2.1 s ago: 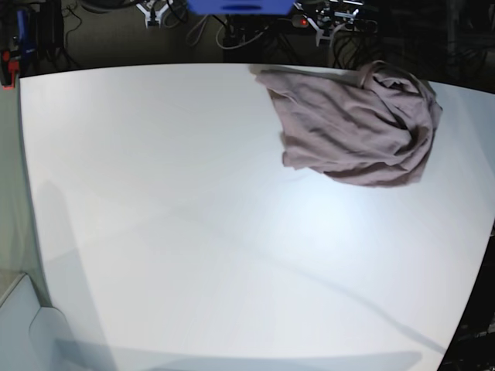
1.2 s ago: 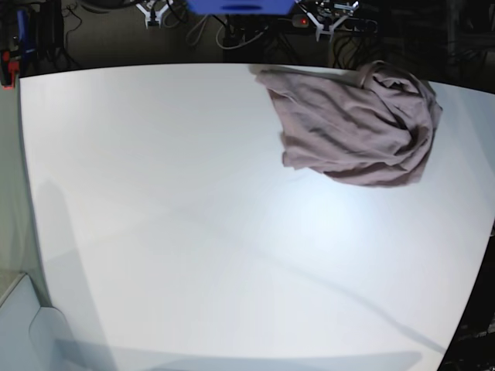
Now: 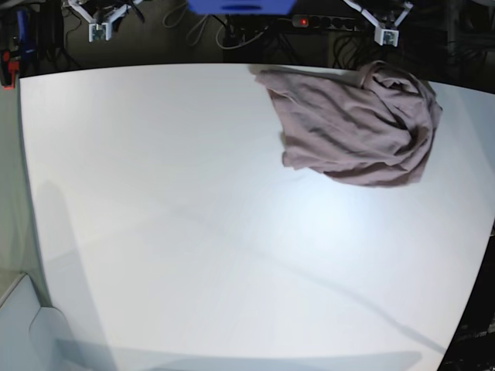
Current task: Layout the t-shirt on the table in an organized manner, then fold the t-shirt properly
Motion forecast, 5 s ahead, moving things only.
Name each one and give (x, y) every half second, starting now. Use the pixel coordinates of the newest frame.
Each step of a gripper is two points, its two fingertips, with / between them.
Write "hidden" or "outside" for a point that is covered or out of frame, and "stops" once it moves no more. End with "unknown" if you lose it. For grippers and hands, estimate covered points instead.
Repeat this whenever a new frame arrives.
mauve t-shirt: (358, 126) (358, 126) (358, 126) (358, 126) (358, 126) (358, 126) (358, 126) (358, 126) (326, 142) (271, 169) (217, 196)
robot's left gripper: (358, 26)/(358, 26) (354, 38)/(354, 38) (390, 54)/(390, 54) (400, 47)/(400, 47) (402, 50)/(402, 50) (402, 55)/(402, 55) (402, 55)/(402, 55) (402, 62)/(402, 62) (402, 63)/(402, 63) (402, 63)/(402, 63) (397, 77)/(397, 77)
robot's right gripper: (116, 31)/(115, 31) (110, 77)/(109, 77) (214, 118)/(213, 119) (342, 129)/(328, 139) (348, 132)/(335, 142) (341, 127)/(328, 136) (321, 120)/(310, 129) (325, 94)/(315, 104) (309, 131)/(308, 132) (140, 299)/(138, 299) (96, 254)/(94, 253)

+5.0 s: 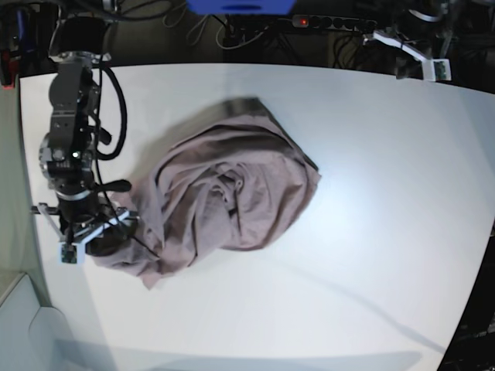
mauve t-shirt: (217, 196) (214, 195) (213, 195) (212, 195) (242, 192) (266, 189) (270, 188) (272, 188) (274, 188) (278, 188) (282, 188)
robot's left gripper: (397, 77)/(397, 77) (370, 146)/(349, 150) (305, 148)/(298, 149) (297, 152)/(292, 154) (346, 163)/(345, 163) (423, 172)/(422, 173) (424, 174)/(423, 174) (424, 174)/(423, 175) (430, 173)/(429, 174) (448, 181)/(447, 181) (449, 203)/(448, 204)
robot's right gripper: (96, 254)/(94, 253) (70, 218)/(55, 214) (72, 203)/(57, 200) (72, 200)/(57, 197) (67, 205)/(52, 202) (126, 180)/(110, 183) (152, 136)/(137, 140) (161, 141)/(146, 145) (153, 139)/(152, 139) (64, 205)/(63, 205) (63, 238)/(62, 238)

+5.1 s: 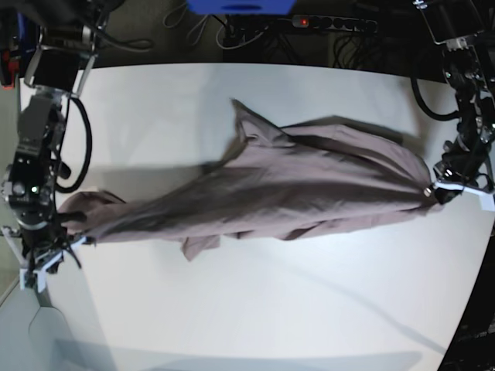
robot's left gripper: (442, 201)/(442, 202) (438, 202)/(437, 202) (437, 206)/(436, 206) (437, 208)/(437, 209) (437, 207)/(436, 208) (437, 207)/(437, 207) (440, 207)/(439, 207) (440, 208)/(439, 208) (446, 202)/(434, 210) (452, 199)/(440, 208) (326, 148)/(326, 148)
robot's right gripper: (57, 264)/(56, 264) (73, 259)/(72, 259) (208, 155)/(197, 158) (254, 114)/(235, 124) (260, 110)/(253, 114) (281, 130)/(279, 131) (244, 197)/(242, 198) (232, 173)/(230, 173) (232, 185)/(223, 189) (178, 201)/(157, 205) (165, 186)/(144, 188)

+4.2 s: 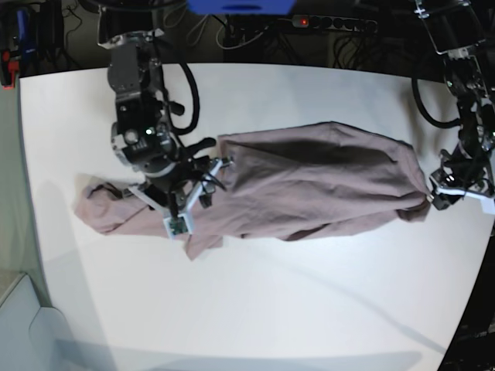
mauve t-shirt: (278, 189) (281, 187) (283, 185) (285, 183) (289, 176) (292, 172) (314, 163) (327, 158) stops
robot's left gripper: (448, 199)/(436, 208) (386, 173)/(382, 176) (314, 150)/(314, 150) (368, 126)/(368, 126) (430, 117)/(430, 117) (339, 127)/(339, 127) (359, 117)/(359, 117) (399, 110)/(399, 111) stops
robot's right gripper: (210, 202)/(190, 207) (172, 194)/(151, 196) (166, 177)/(145, 179) (143, 180)/(123, 180) (140, 190)/(119, 190) (141, 189)/(120, 190) (127, 189)/(107, 189) (163, 207)/(142, 211) (218, 215)/(199, 222) (222, 214)/(204, 220) (225, 215)/(220, 216)

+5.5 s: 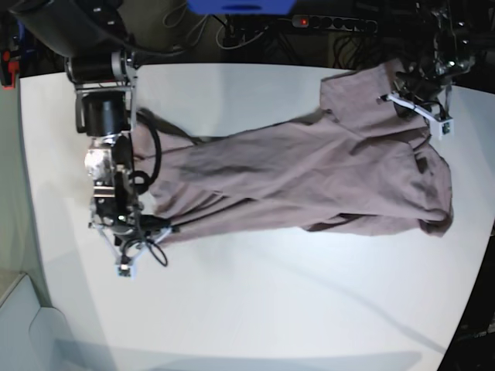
mauve t-shirt: (309, 164) (265, 180) (254, 181) (252, 182) (250, 183) (253, 182) (256, 182) (299, 187) (319, 183) (322, 182) (327, 183)
robot's left gripper: (398, 111)/(397, 111) (398, 111)/(398, 111) (410, 109)/(410, 109) (444, 130)/(444, 130) (332, 136)/(332, 136) (231, 142)/(231, 142) (275, 133)/(275, 133) (376, 158)/(375, 158) (391, 186)/(391, 186) (301, 125)/(301, 124) (325, 122)/(325, 121)
robot's right gripper: (149, 244)/(148, 244) (62, 273)/(61, 273) (32, 262)/(31, 261) (30, 245)/(29, 244) (28, 231)/(27, 230) (29, 202)/(28, 201) (23, 190)/(22, 189) (31, 190)/(30, 190) (50, 180)/(44, 177) (60, 198)/(46, 193) (107, 219)/(91, 218)

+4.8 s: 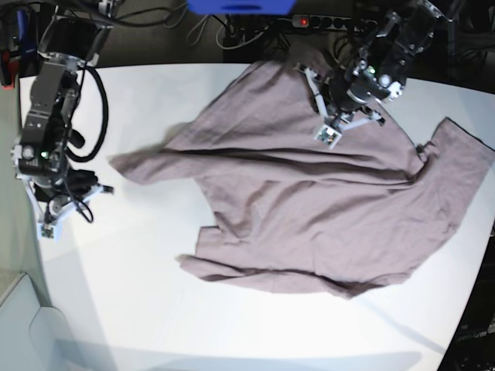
mauve t-shirt: (322, 182) (333, 183) (340, 184) (336, 185) (278, 194) (257, 197) (251, 198) (252, 197) (265, 193) (267, 193) (272, 194)
robot's left gripper: (319, 109)/(318, 109) (344, 125)/(344, 125) (384, 124)/(383, 124) (390, 129)/(390, 129) (411, 148)/(411, 148) (393, 210)/(393, 210) (277, 134)/(276, 134) (306, 132)/(305, 131) (396, 150)/(395, 150) (397, 176)/(397, 176) (326, 123)/(326, 123)
robot's right gripper: (84, 204)/(68, 201) (158, 253)/(141, 255) (209, 260)/(209, 260) (195, 249)/(195, 249) (110, 235)/(109, 235) (59, 213)/(59, 213) (65, 232)/(65, 232) (66, 231)/(65, 231) (65, 230)/(65, 230) (82, 228)/(82, 228) (97, 229)/(97, 229)

